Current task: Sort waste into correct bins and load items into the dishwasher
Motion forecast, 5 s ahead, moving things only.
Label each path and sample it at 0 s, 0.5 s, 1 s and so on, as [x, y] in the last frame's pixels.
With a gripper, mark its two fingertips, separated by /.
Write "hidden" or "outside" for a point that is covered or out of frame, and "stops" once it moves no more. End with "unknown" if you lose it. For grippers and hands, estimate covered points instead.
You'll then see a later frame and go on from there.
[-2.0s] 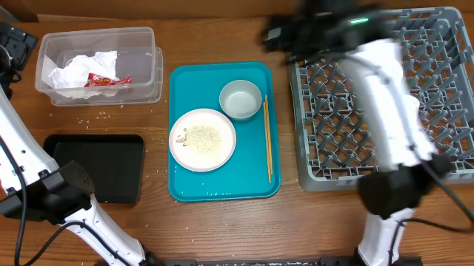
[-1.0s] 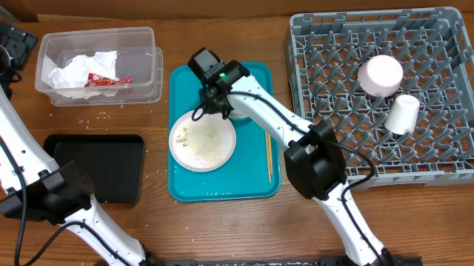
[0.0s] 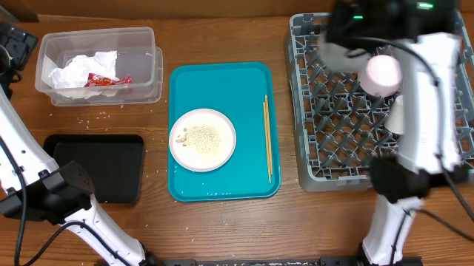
small grey bowl: [343, 50] [355, 106] [356, 109] [352, 116] [350, 123] [354, 132] [357, 146] stops
robot's right gripper: [331, 37]/[331, 37] [351, 94]/[351, 94] [368, 91]/[368, 91] [360, 104]/[360, 104] [362, 106]/[362, 106] [367, 114]/[368, 117] [415, 101]/[423, 111] [326, 94]/[349, 102] [268, 117]/[282, 115] [257, 132]/[269, 129] [258, 139]/[270, 137]

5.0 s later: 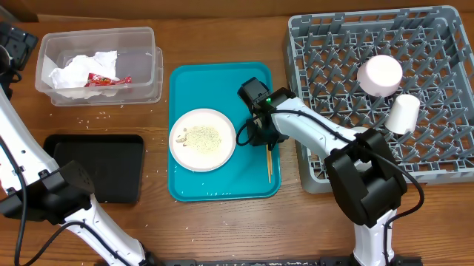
wooden chopstick: [267, 143] [262, 143] [261, 142] [261, 141] [268, 122] [275, 102] [281, 83] [317, 71] [311, 95] stops
robot's right gripper: [258, 139]/[270, 137] [257, 140]/[268, 139] [262, 141]/[266, 141] [262, 138]/[262, 138] [258, 136]/[265, 136] [263, 140]/[263, 140] [284, 75]/[284, 75] [315, 69]/[318, 69] [301, 82]/[315, 82] [254, 105]/[267, 103] [259, 123]/[274, 122]

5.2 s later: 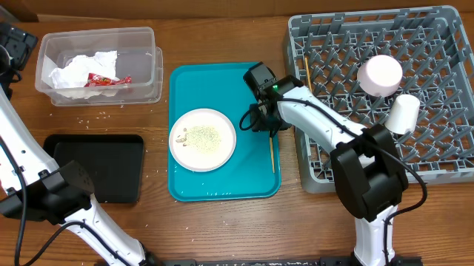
wooden chopstick: [270, 133] [267, 134] [289, 108] [310, 81] [313, 88] [312, 95] stops
robot's left gripper: [12, 90]/[30, 49] [12, 90]/[30, 49] [12, 90]/[30, 49] [12, 90]/[30, 49] [12, 90]/[30, 49] [12, 90]/[30, 49] [12, 89]/[30, 49] [97, 65]/[116, 31] [204, 95]/[244, 90] [221, 125]/[241, 121] [226, 132]/[244, 129]
robot's right gripper: [259, 126]/[274, 124] [267, 134]/[268, 134] [277, 88]/[277, 88] [317, 69]/[319, 69] [298, 85]/[309, 86] [233, 110]/[265, 105] [349, 35]/[390, 52] [408, 35]/[446, 61] stops

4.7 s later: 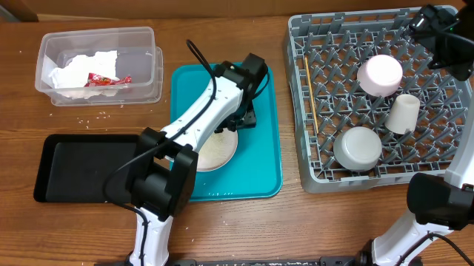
pale pink plate: [204, 140] [204, 140] [202, 141] [191, 139] [165, 133] [140, 126] [111, 135] [105, 140] [93, 137] stops
leftover rice: [204, 139] [204, 139] [202, 140] [191, 139] [165, 133] [140, 128] [113, 137] [100, 153] [92, 160] [95, 163] [97, 166]
robot's left gripper: [222, 130]/[242, 126] [227, 133]/[242, 131] [227, 137]/[237, 136] [231, 135]/[231, 135] [214, 118]/[214, 118] [167, 109]/[167, 109] [133, 110]/[133, 110] [112, 107]/[112, 107] [86, 104]/[86, 104] [82, 112]/[82, 112] [67, 112]/[67, 112]

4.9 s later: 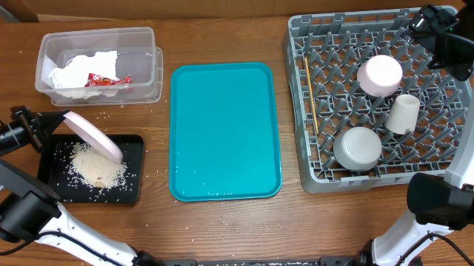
pale pink plate: [93, 137] [89, 130] [153, 123] [195, 120] [206, 124] [206, 127] [206, 129] [206, 129] [225, 111] [309, 36] [347, 28]
robot's left gripper: [70, 112]/[70, 111] [64, 105]/[64, 105] [164, 98]/[164, 98] [239, 112]/[239, 112] [218, 117]/[251, 118] [98, 54]/[135, 29] [44, 89]/[74, 54] stops
robot's right gripper: [408, 35]/[446, 61] [408, 35]/[446, 61] [408, 35]/[446, 61] [399, 28]/[434, 55] [378, 40]/[410, 68] [287, 60]/[323, 74] [231, 105]/[252, 106] [229, 129]/[244, 128] [245, 122]/[245, 122] [368, 40]/[368, 40] [386, 36]/[386, 36]

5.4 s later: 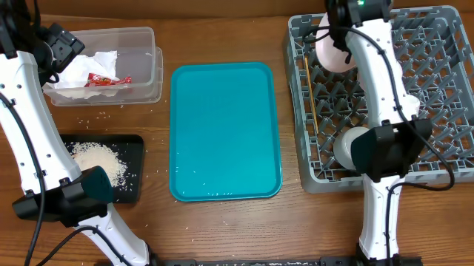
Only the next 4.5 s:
robot's right gripper: [370, 47]/[371, 47] [327, 43]/[364, 51] [346, 21]/[394, 40] [347, 102]/[398, 111] [366, 141]/[419, 144] [416, 185]/[471, 195] [380, 149]/[421, 160] [360, 142]/[399, 143] [356, 147]/[395, 149] [357, 147]/[397, 149]

